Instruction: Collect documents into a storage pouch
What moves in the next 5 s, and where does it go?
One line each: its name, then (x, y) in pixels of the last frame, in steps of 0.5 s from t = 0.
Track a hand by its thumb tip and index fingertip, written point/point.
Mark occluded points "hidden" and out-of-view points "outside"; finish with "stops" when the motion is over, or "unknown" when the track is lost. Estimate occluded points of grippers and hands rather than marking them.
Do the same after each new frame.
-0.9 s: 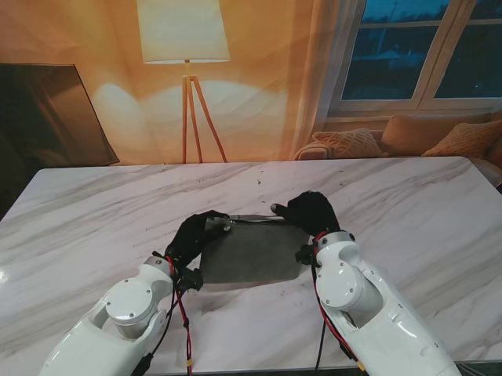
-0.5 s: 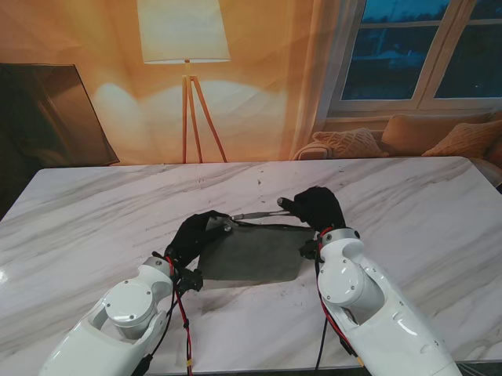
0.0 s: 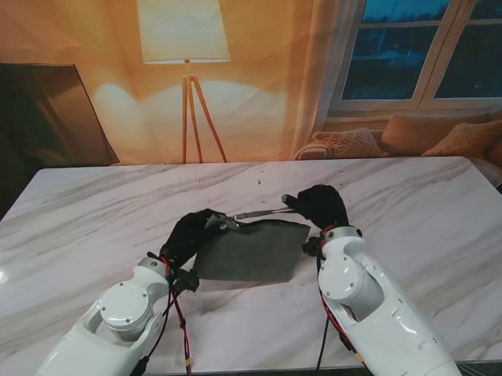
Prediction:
gray zippered storage pouch: (249, 250) (246, 248) (241, 249) (236, 251) (231, 249) (223, 248) (219, 246) (216, 244) (219, 245) (229, 246) (236, 246)
left black-gloved robot hand: (224, 226)/(225, 215) (220, 225)/(220, 213) (218, 224)/(217, 213) (217, 223)/(215, 212) (210, 219)/(209, 208) (201, 219)/(198, 208) (198, 218)/(196, 206) (195, 216)/(193, 204) (200, 214)/(198, 203) (209, 213)/(208, 202) (217, 212)/(216, 201)
right black-gloved robot hand: (284, 199)/(298, 204) (275, 204)/(290, 208) (274, 206)/(289, 210) (277, 206)/(293, 211) (292, 207)/(307, 212) (304, 209)/(319, 214) (307, 212)/(320, 215) (310, 215)/(321, 215) (306, 215)/(310, 207) (301, 215)/(303, 196) (302, 209)/(306, 185)

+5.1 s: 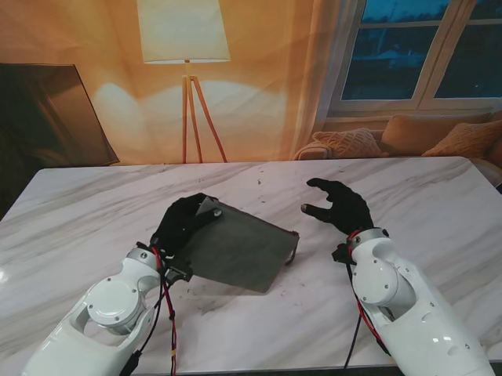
gray zippered storage pouch: (237, 246) (249, 248) (253, 248) (258, 251) (266, 248) (274, 238) (277, 237) (280, 241) stops
left black-gloved robot hand: (219, 212)/(217, 201) (230, 211)/(228, 201) (235, 211)/(233, 200) (233, 215)/(231, 204) (219, 218)/(226, 206) (212, 222)/(218, 208) (215, 227)/(222, 213) (220, 228)/(227, 216) (223, 229)/(229, 214) (224, 233)/(227, 212) (220, 238)/(222, 213)
right black-gloved robot hand: (303, 208)/(307, 183) (280, 223)/(280, 199) (273, 234)/(274, 219) (271, 238)/(272, 222) (273, 228)/(274, 215) (277, 218)/(278, 205) (278, 214)/(274, 197) (280, 214)/(278, 191) (279, 224)/(277, 198) (278, 240)/(276, 211) (283, 242)/(280, 209)

